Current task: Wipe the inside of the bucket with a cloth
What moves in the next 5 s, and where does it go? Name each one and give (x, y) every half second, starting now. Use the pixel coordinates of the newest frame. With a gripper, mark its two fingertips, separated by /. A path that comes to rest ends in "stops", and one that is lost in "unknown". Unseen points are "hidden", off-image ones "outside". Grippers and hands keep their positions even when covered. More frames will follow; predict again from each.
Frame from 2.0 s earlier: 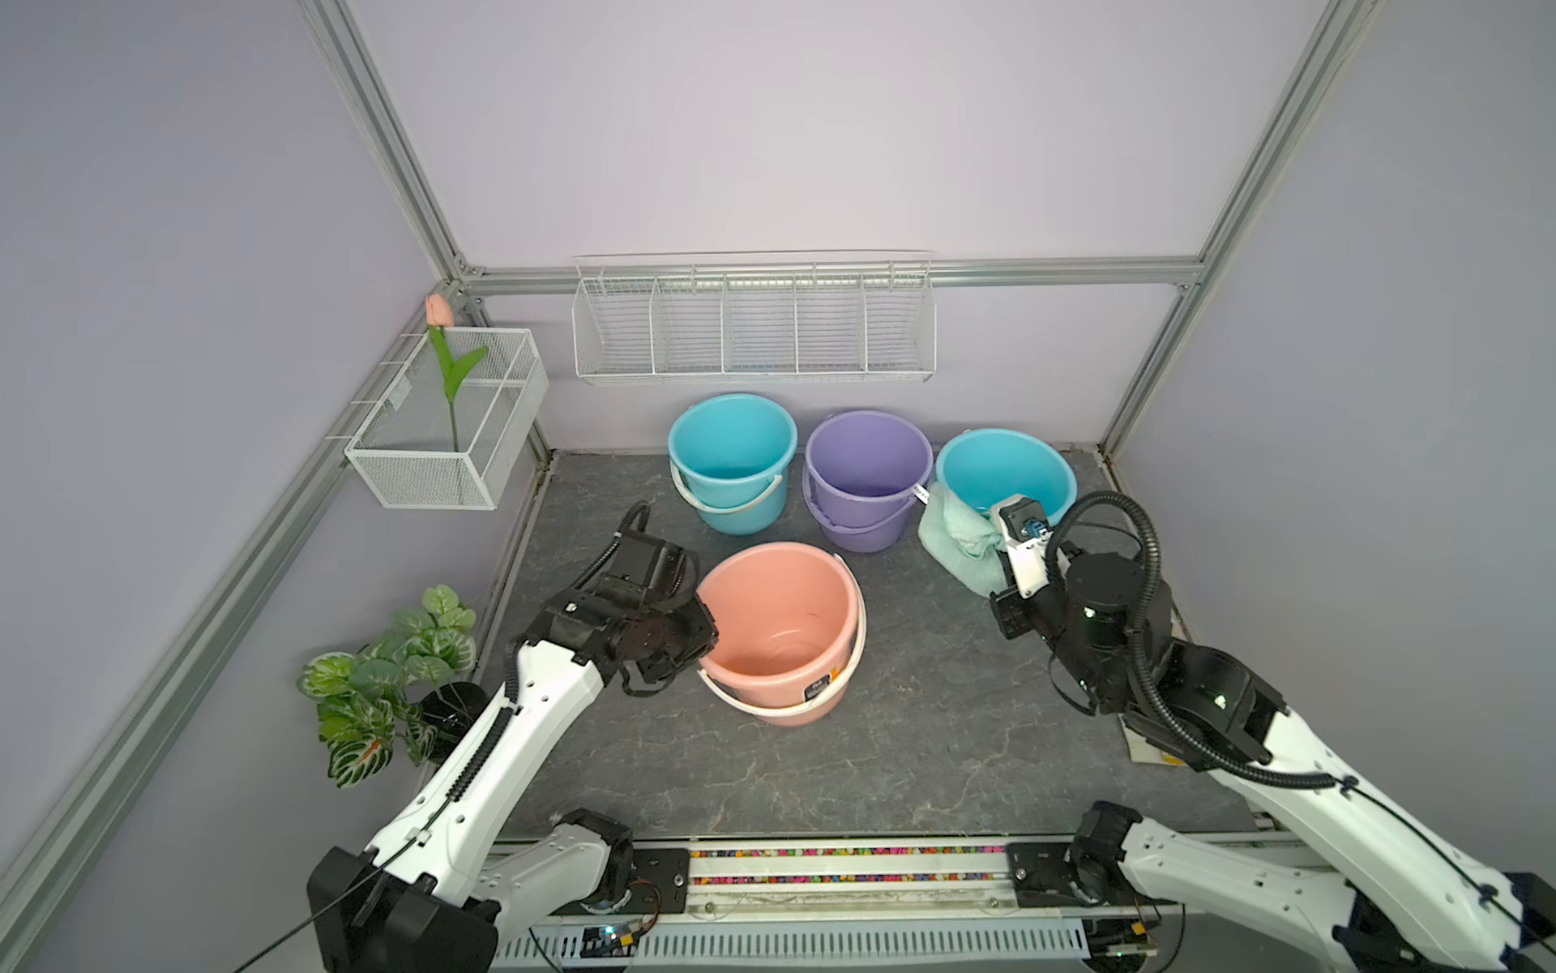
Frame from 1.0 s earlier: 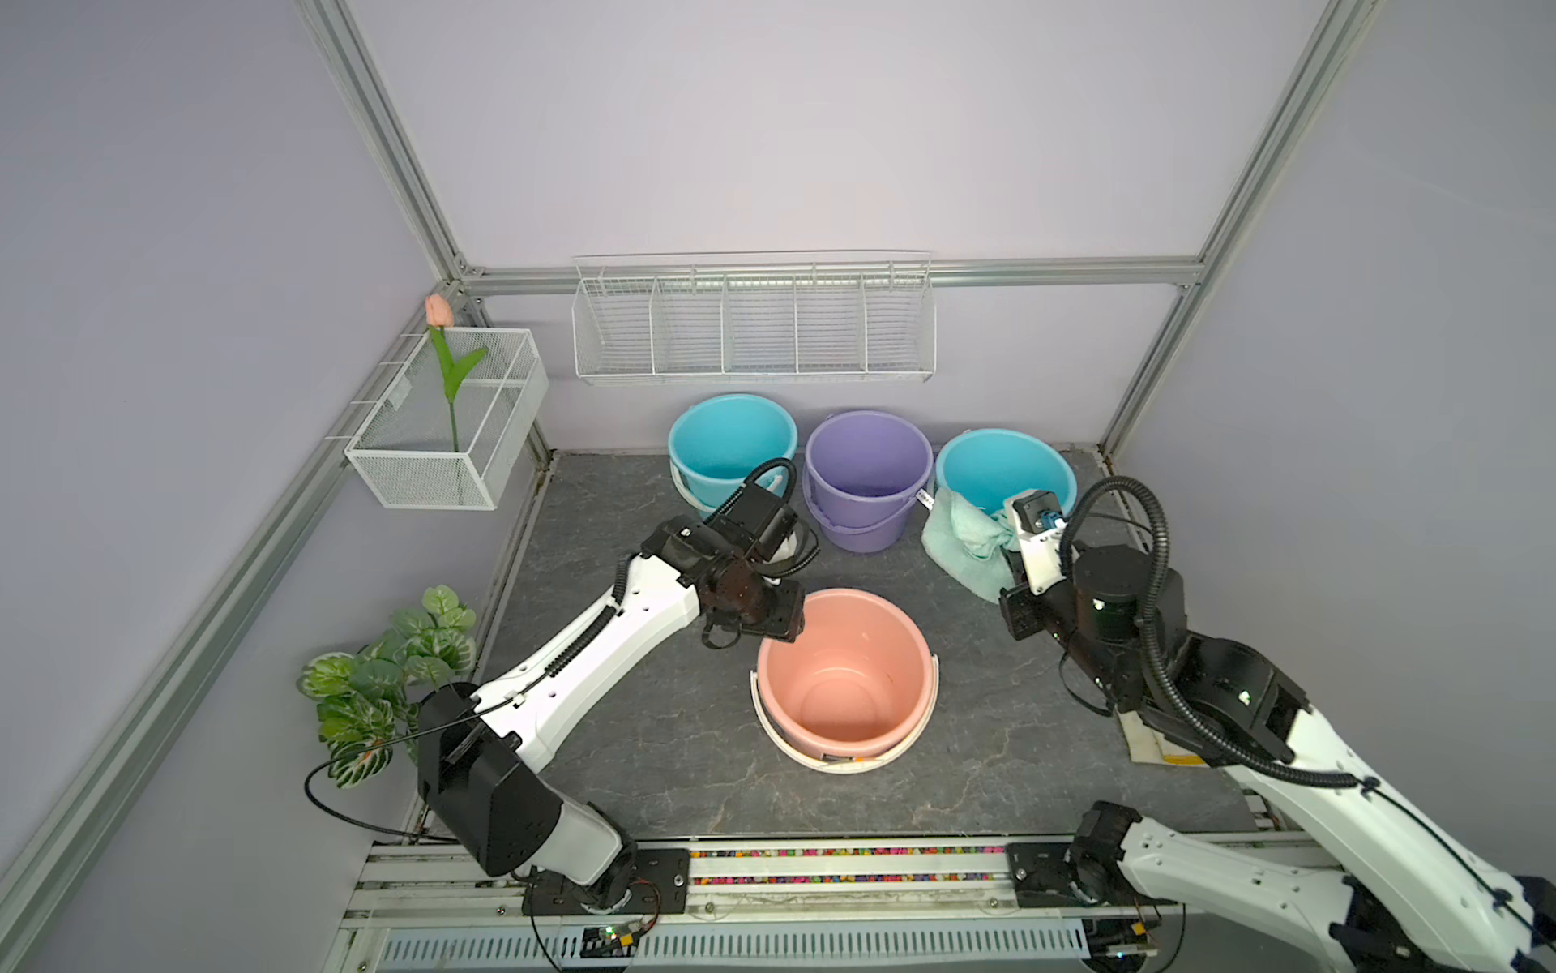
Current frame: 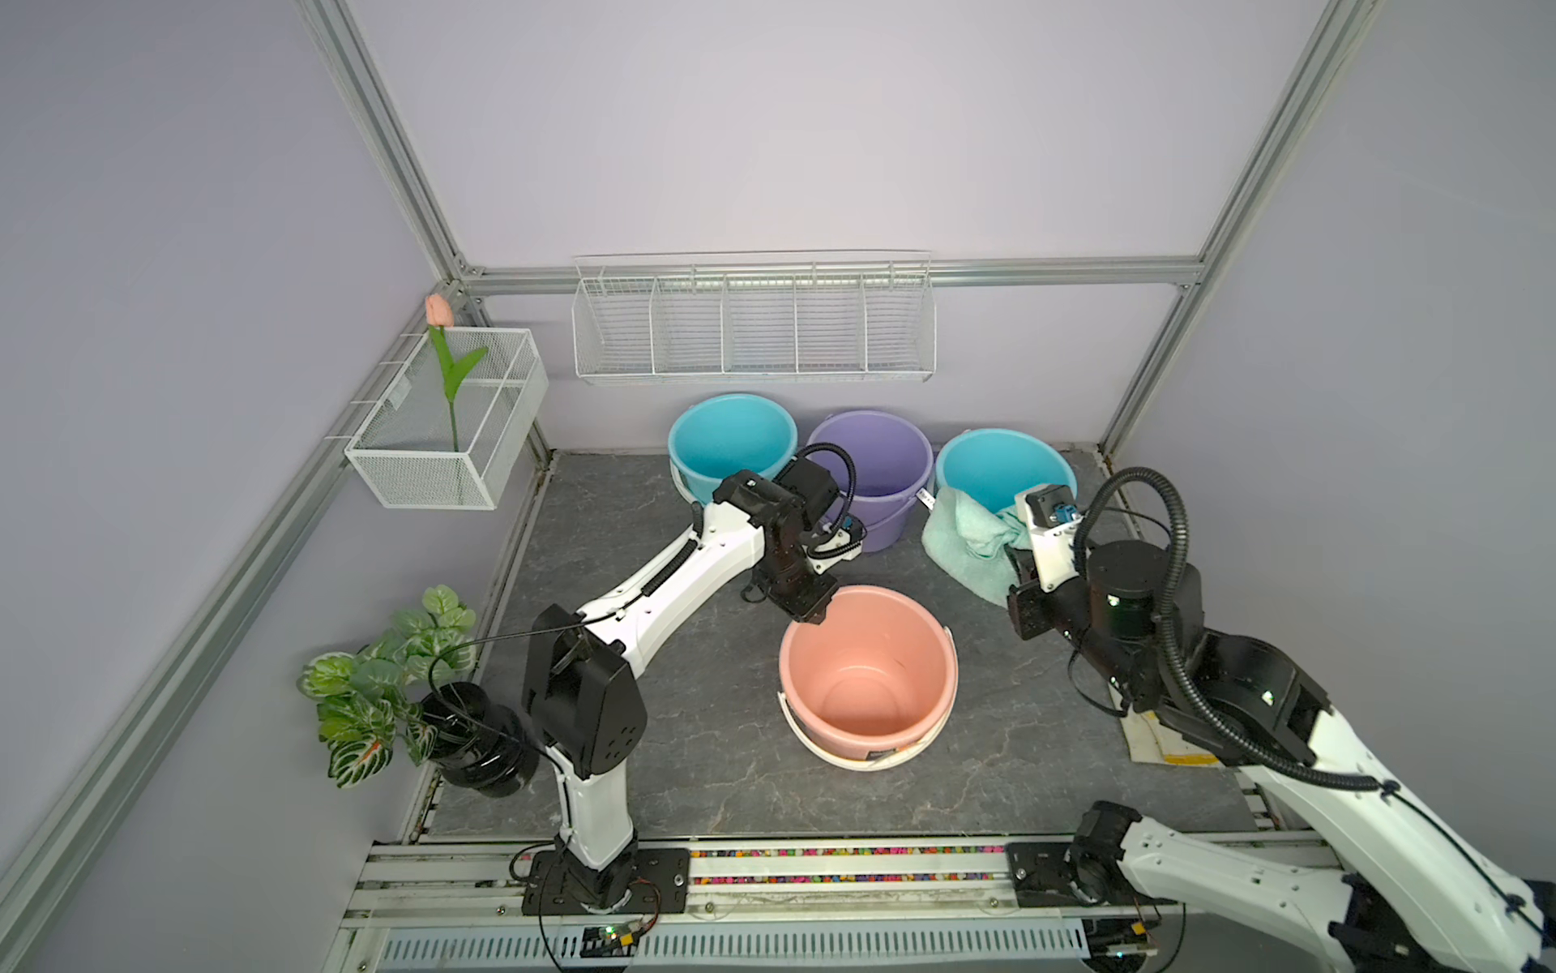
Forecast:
pink bucket: (866, 674) (862, 658) (867, 648) (872, 654) (876, 683) (874, 685) (873, 691) (864, 705) stops
mint green cloth: (972, 545) (928, 587) (887, 638) (856, 672) (844, 692) (848, 682) (865, 708) (857, 733) (830, 730) (805, 701) (832, 701)
robot's left gripper: (815, 617)/(821, 621) (795, 618)/(803, 621) (802, 618)/(810, 619) (804, 628)/(812, 629) (805, 649)/(813, 650) (803, 651)/(811, 652) (792, 653)/(800, 655) stops
robot's right gripper: (1007, 543)/(1012, 541) (951, 566)/(955, 565) (884, 625)/(887, 624) (850, 668)/(852, 664) (844, 690)/(842, 686) (839, 657)/(838, 653) (879, 685)/(877, 681) (867, 756)/(864, 752) (806, 736)/(804, 732) (799, 672)/(798, 668) (846, 680)/(844, 677)

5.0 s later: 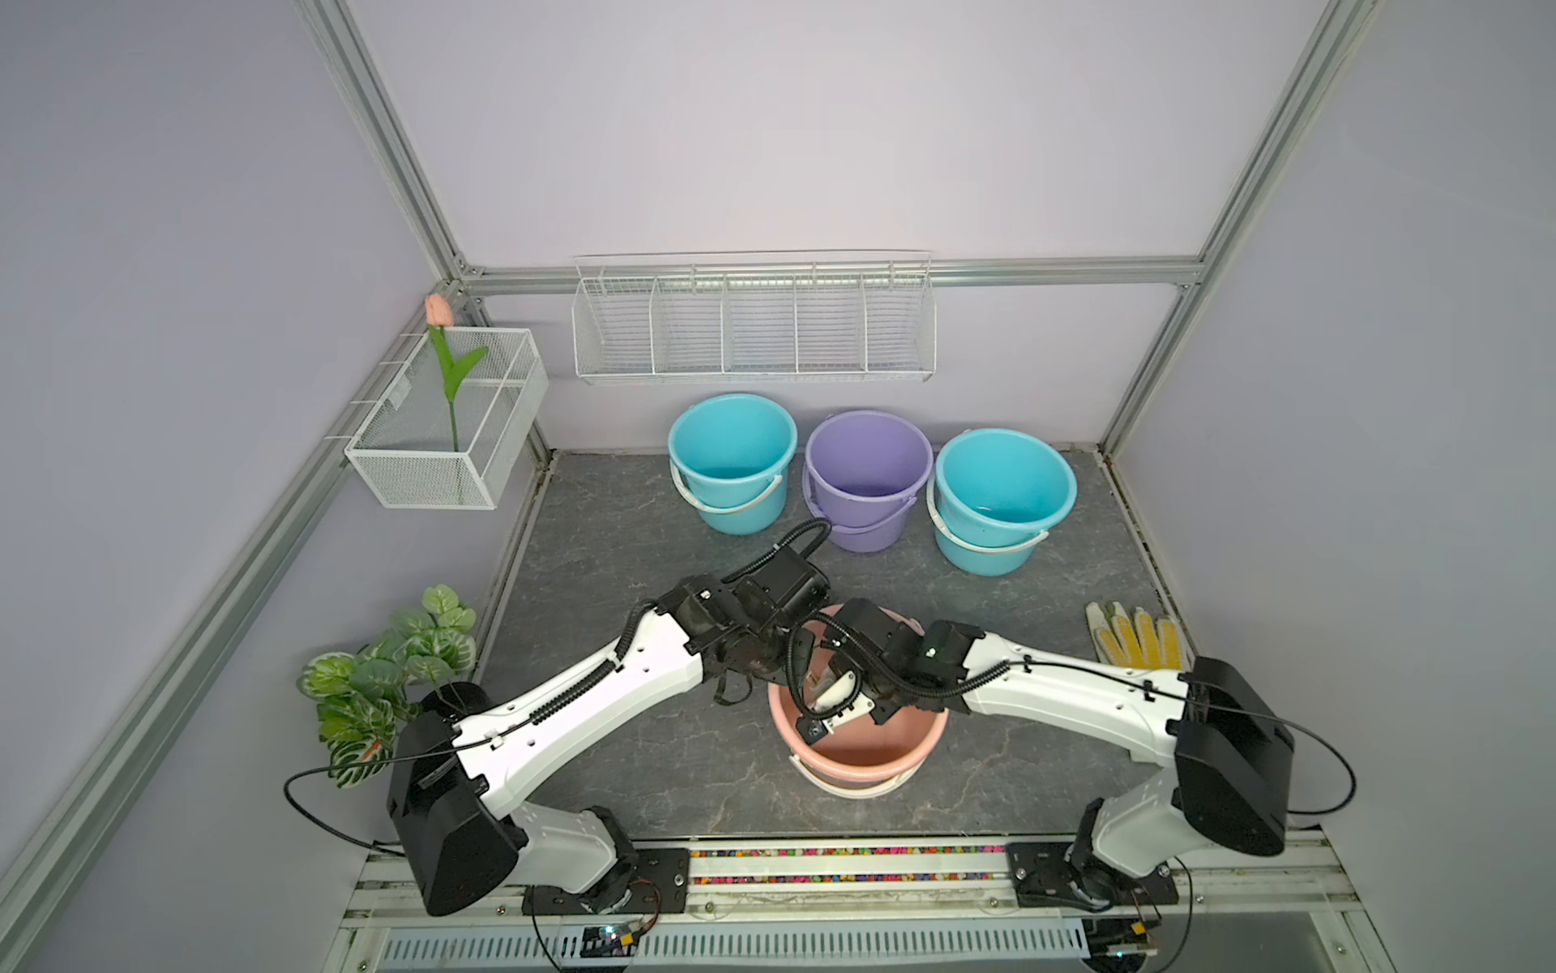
mint green cloth: (832, 701) (845, 727) (839, 736) (820, 715) (824, 697) (859, 724) (848, 732) (825, 732) (815, 699) (828, 669) (841, 639)
robot's right gripper: (846, 680)/(844, 677) (867, 720)/(865, 716) (837, 768)/(835, 764) (799, 709)/(798, 705) (831, 676)/(830, 673) (878, 713)/(876, 709) (854, 762)/(852, 758) (802, 744)/(800, 739) (806, 691)/(805, 687) (823, 662)/(823, 658) (827, 630)/(826, 627)

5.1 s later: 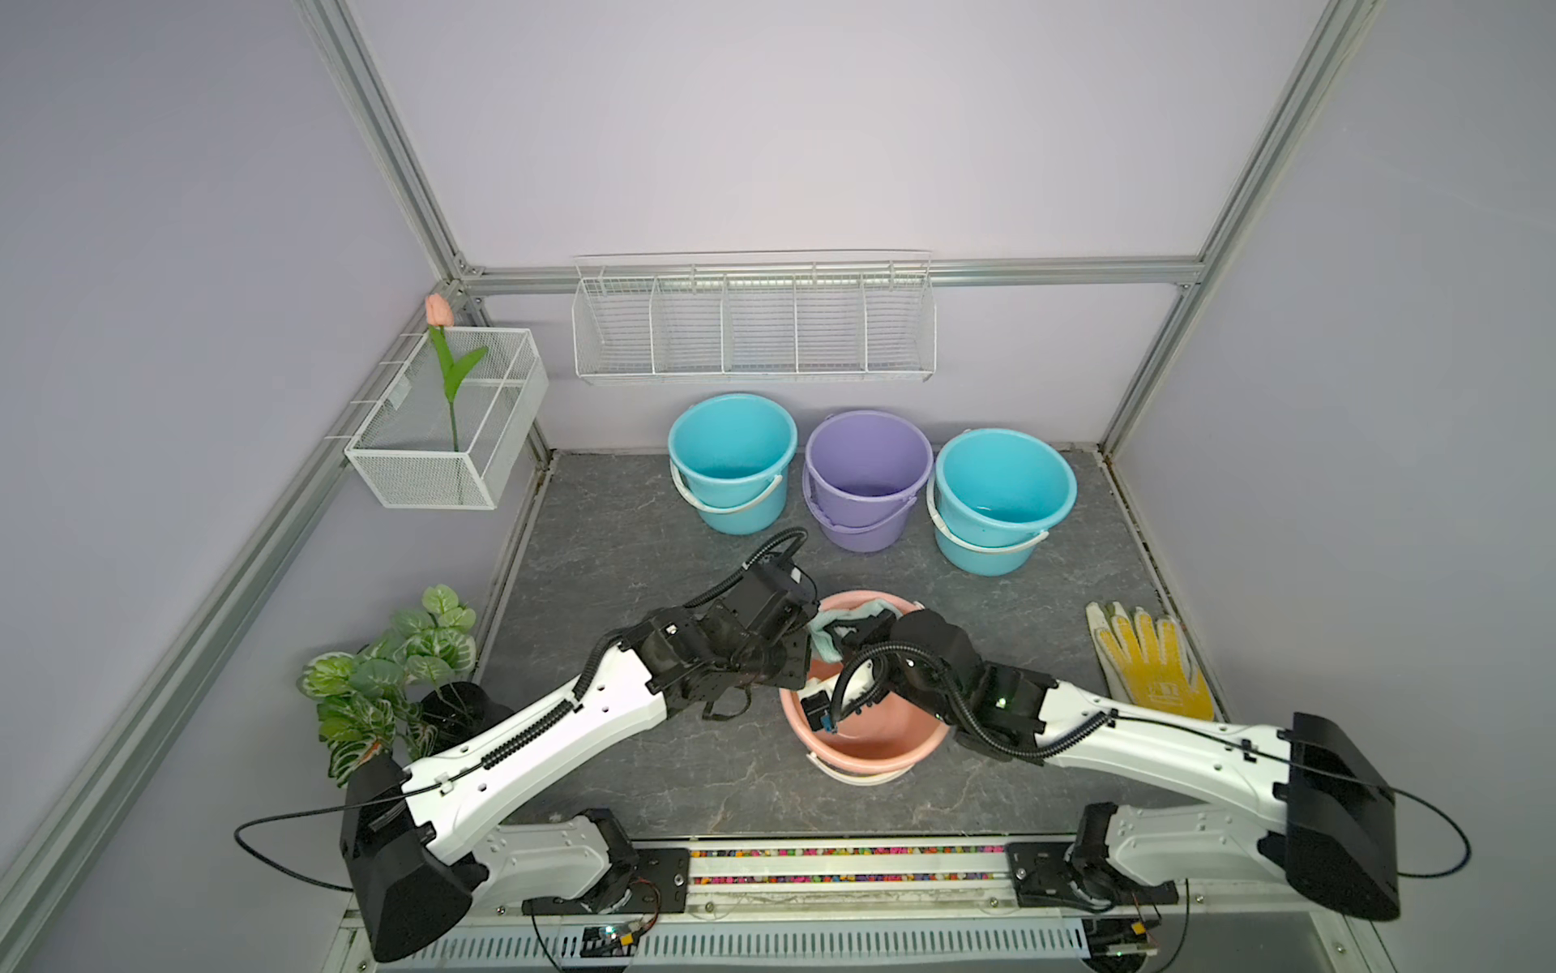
mint green cloth: (844, 632) (835, 647) (842, 642) (856, 632) (861, 628) (848, 693) (863, 666) (876, 628) (878, 639) (862, 676) (857, 689)
robot's right gripper: (827, 628)/(826, 624) (831, 652)/(830, 649) (834, 662)/(833, 659) (855, 618)/(854, 614) (861, 617)/(860, 614) (854, 659)/(852, 656) (851, 659)/(850, 656) (881, 615)/(880, 611) (900, 624)/(898, 621) (880, 653)/(877, 649) (853, 681)/(852, 678)

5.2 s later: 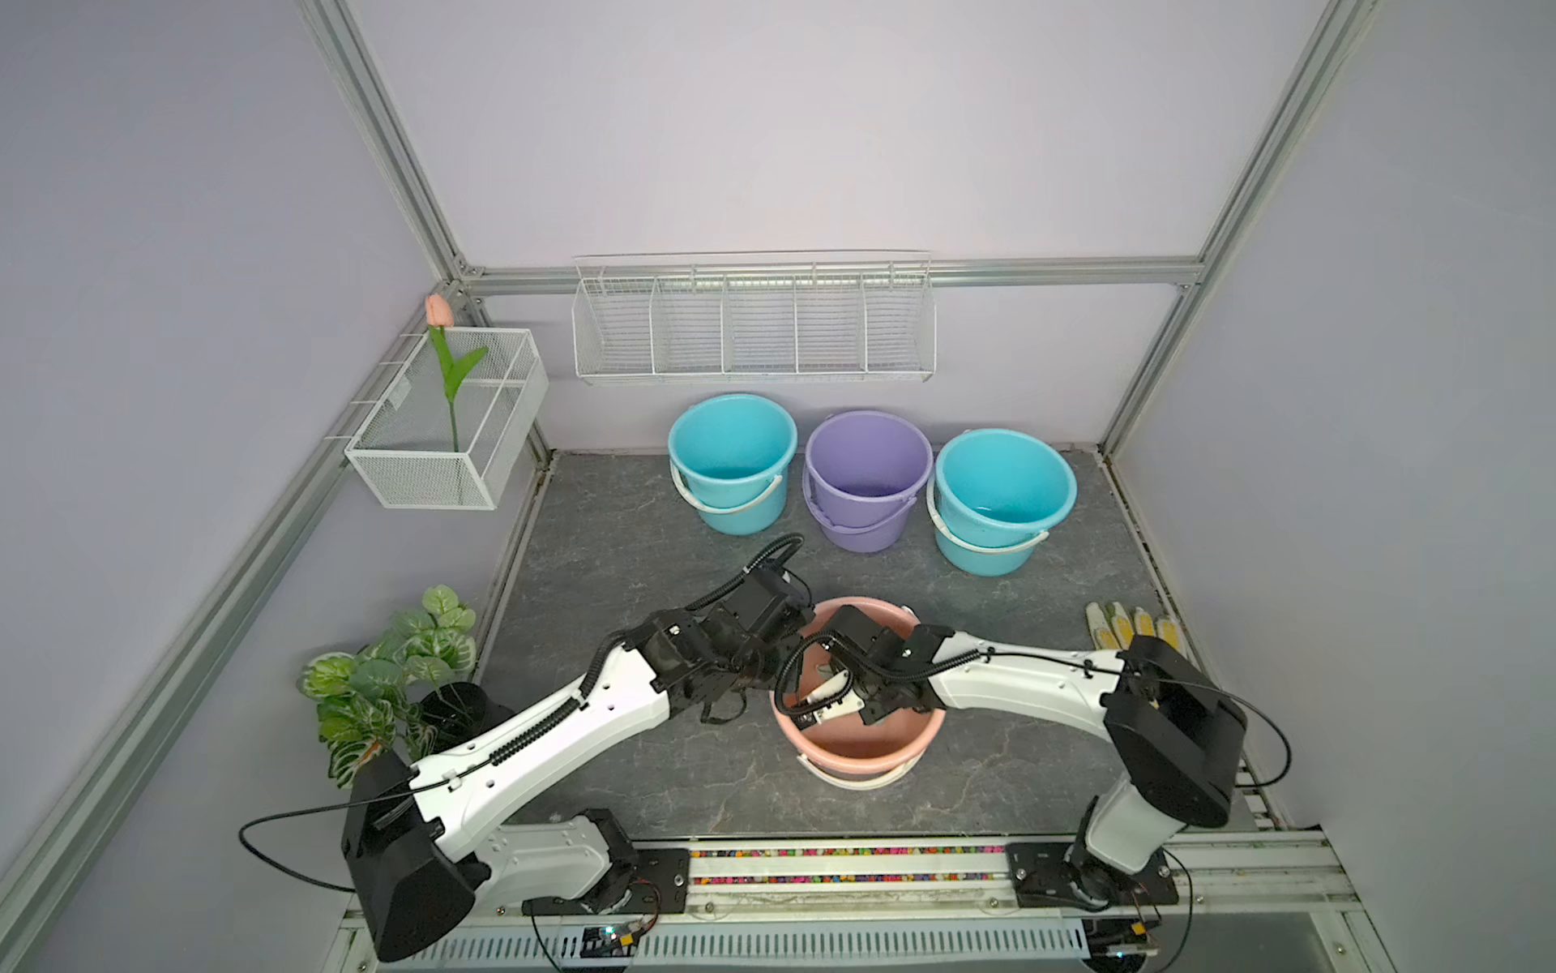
mint green cloth: (856, 691) (861, 662) (914, 674) (905, 725) (885, 734) (880, 726) (870, 720) (864, 728) (845, 739) stops
robot's right gripper: (849, 683)/(847, 679) (872, 653)/(871, 648) (911, 655)/(913, 650) (898, 707)/(901, 704) (881, 735)/(883, 732) (873, 730)/(876, 727) (867, 696)/(870, 694) (849, 727)/(852, 726) (835, 747)/(839, 746) (838, 747)/(842, 746) (835, 726)/(839, 726)

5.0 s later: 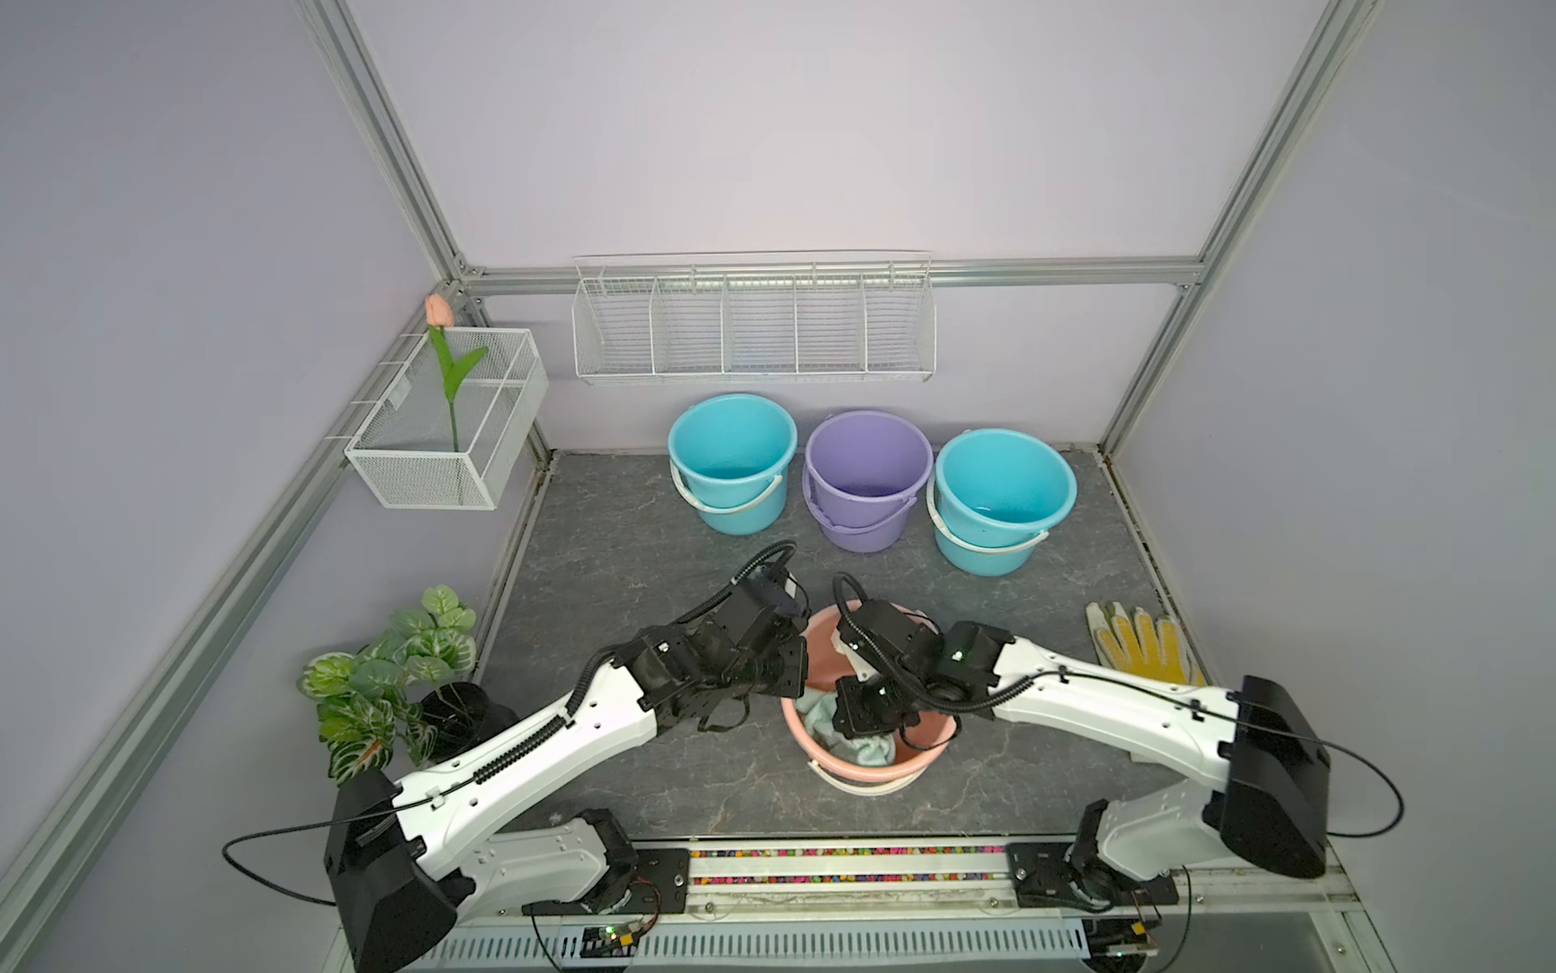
mint green cloth: (844, 727) (839, 703) (832, 693) (841, 705) (841, 693) (847, 656) (883, 637) (908, 669) (861, 713) (856, 649) (898, 634)
robot's right gripper: (835, 724)/(838, 724) (816, 684)/(819, 686) (814, 672)/(817, 674) (823, 691)/(826, 693) (832, 683)/(835, 683) (820, 641)/(823, 639) (870, 592)/(874, 589) (923, 663)/(925, 659) (837, 711)/(839, 709) (831, 608)/(835, 605) (909, 596)/(913, 593)

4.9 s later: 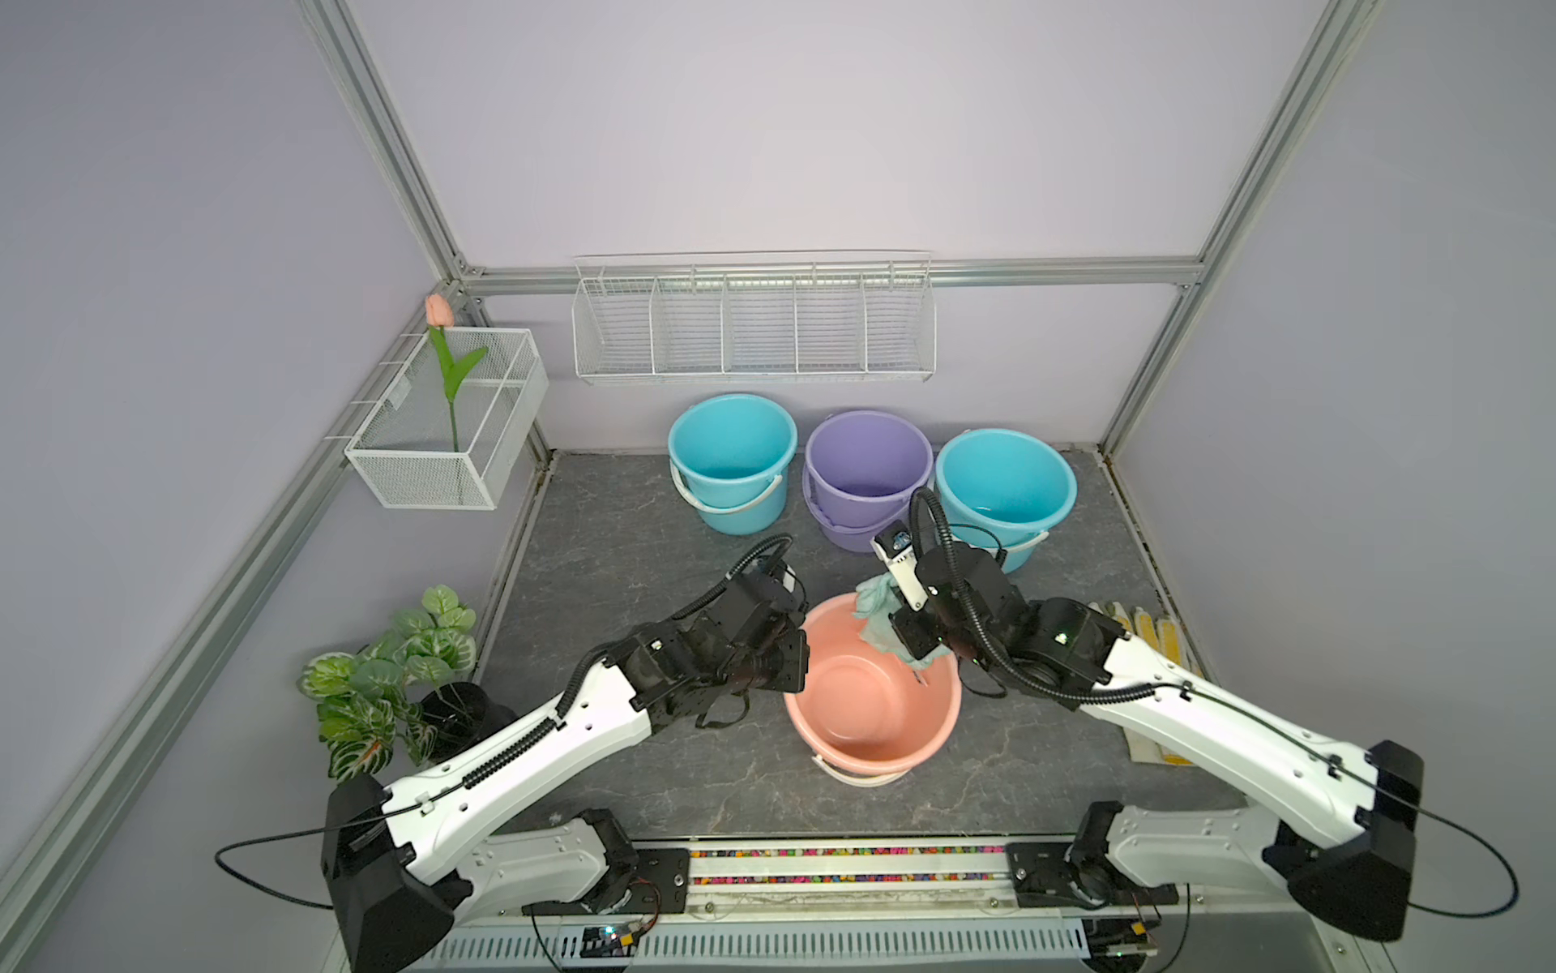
pink bucket: (870, 686) (866, 684) (832, 642) (802, 608) stops
mint green cloth: (892, 618) (919, 698) (880, 640) (977, 615) (943, 664) (934, 667) stops
robot's left gripper: (798, 652)/(806, 653) (796, 649)/(804, 650) (763, 627)/(770, 626) (728, 608)/(734, 605) (735, 605)/(750, 597) (706, 598)/(745, 581) (623, 600)/(690, 579) (566, 606)/(628, 582) (560, 595)/(619, 571) (576, 585)/(635, 567) (576, 584)/(636, 566)
robot's right gripper: (894, 588)/(898, 585) (906, 684)/(908, 681) (882, 630)/(885, 628) (970, 598)/(979, 596) (918, 650)/(941, 646) (921, 609)/(971, 602) (982, 611)/(1039, 607) (1022, 607)/(1079, 608) (1018, 587)/(1071, 589) stops

